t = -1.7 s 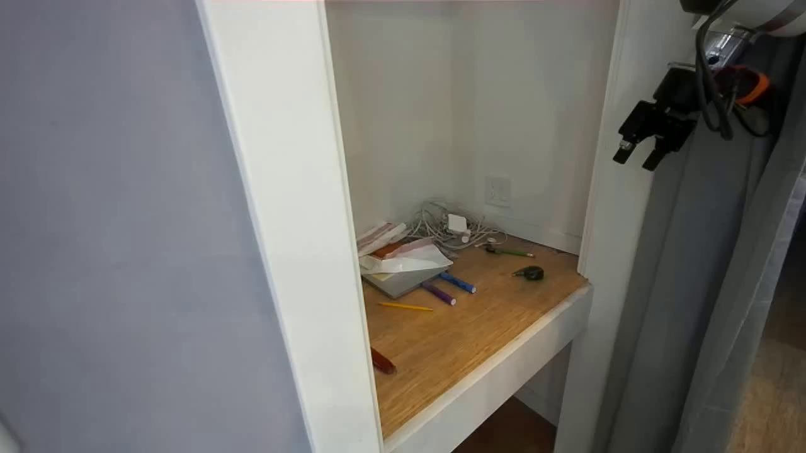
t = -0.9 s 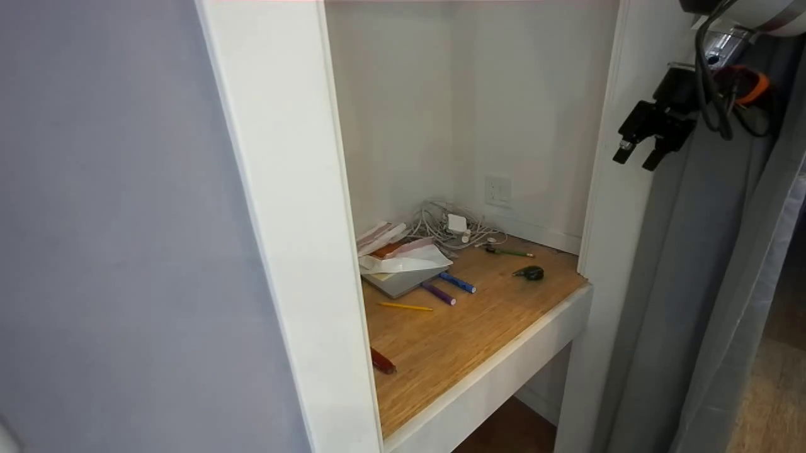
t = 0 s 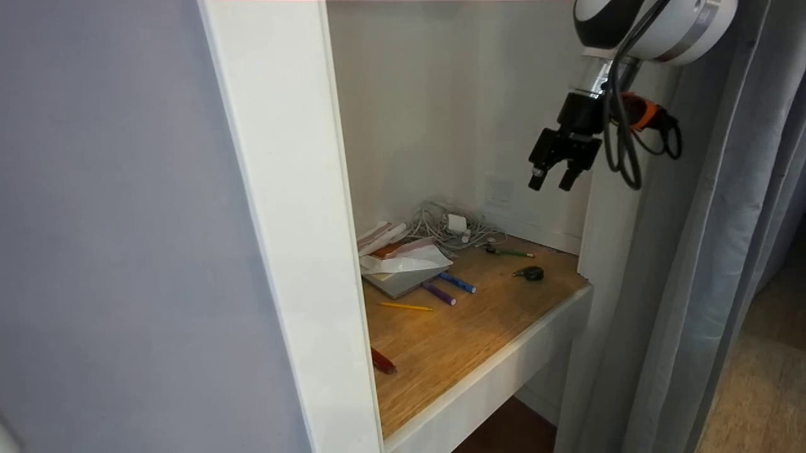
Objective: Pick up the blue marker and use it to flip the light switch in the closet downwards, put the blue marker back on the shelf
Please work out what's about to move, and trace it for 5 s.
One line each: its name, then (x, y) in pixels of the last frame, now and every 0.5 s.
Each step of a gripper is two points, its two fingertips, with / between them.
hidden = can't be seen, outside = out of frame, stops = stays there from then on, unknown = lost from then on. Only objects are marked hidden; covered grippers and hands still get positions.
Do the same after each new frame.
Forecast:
gripper: (563, 189)/(535, 189) (529, 218)/(498, 221) (524, 236)/(493, 241) (522, 238)/(492, 243) (506, 255)/(477, 264) (495, 268)/(469, 279) (492, 273)/(467, 284) (492, 275)/(468, 287) (488, 276)/(465, 289) (484, 279)/(462, 292) (473, 285)/(463, 291)

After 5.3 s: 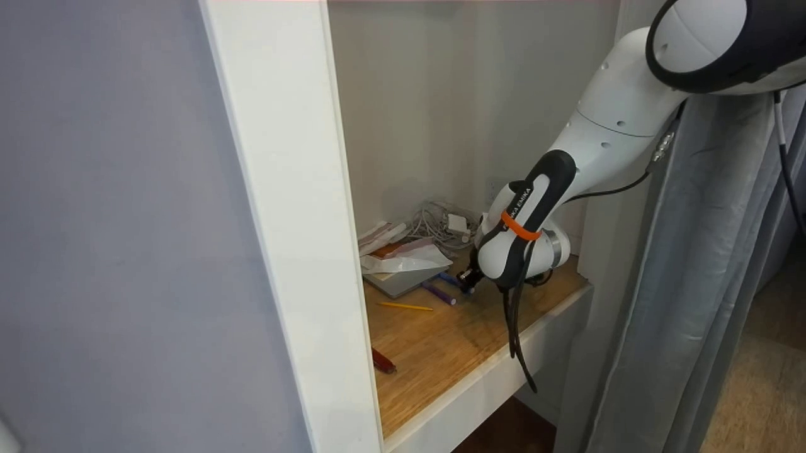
blue marker: (456, 283) (456, 273) (460, 242) (468, 230) (470, 230) hidden hidden hidden hidden hidden hidden
gripper: (468, 287)/(464, 290) (468, 281)/(463, 283) (467, 249)/(461, 249) (475, 237)/(469, 236) (477, 238)/(471, 237) (505, 220)/(498, 219) (486, 212)/(479, 211) (487, 212)/(480, 212) (487, 212)/(480, 211) (495, 206)/(488, 204) (491, 202)/(484, 200)

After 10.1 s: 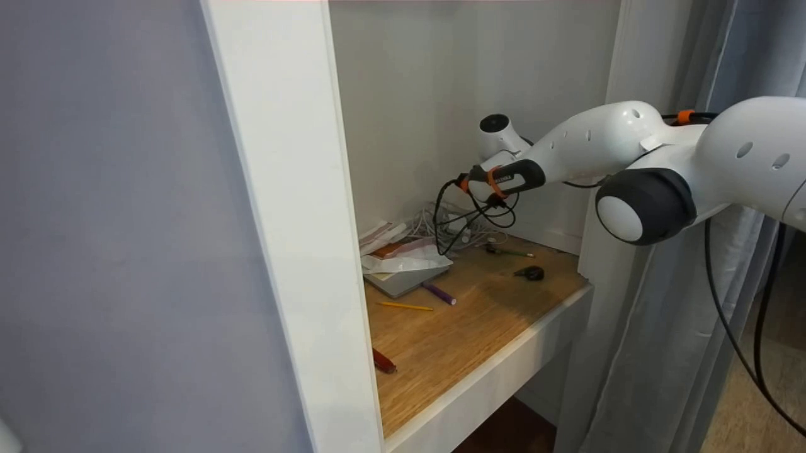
blue marker: hidden hidden hidden hidden hidden hidden (458, 219) (462, 221) (467, 226) (475, 237) (482, 253)
gripper: (493, 200)/(488, 197) (494, 199)/(489, 196) (494, 199)/(489, 197) (494, 200)/(489, 198) (479, 207)/(474, 205) (467, 217)/(461, 216) (463, 229)/(457, 229) (469, 231)/(463, 231) (474, 230)/(468, 230) (483, 242)/(477, 243) (497, 258)/(491, 259)

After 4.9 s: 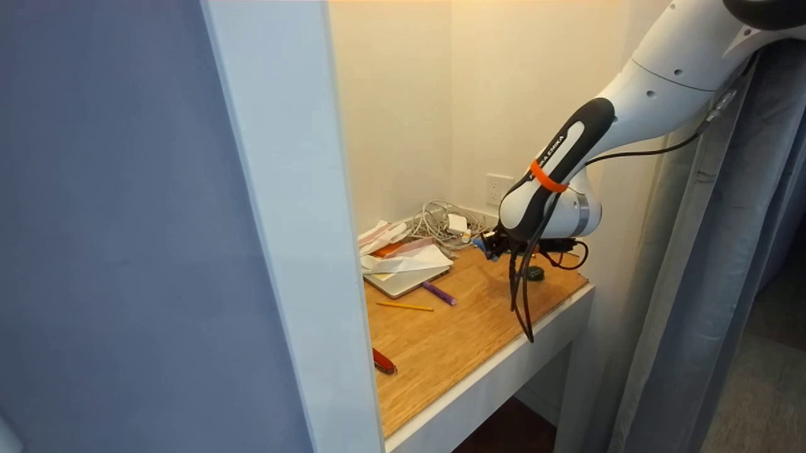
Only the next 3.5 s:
blue marker: (485, 249) (475, 263) (466, 277) (460, 279) stops
gripper: (494, 256)/(488, 256) (500, 258)/(493, 258) (479, 281)/(473, 283) (472, 284)/(467, 286) (470, 283)/(465, 285) (469, 286)/(464, 289) (473, 278)/(457, 286) (494, 266)/(471, 281)

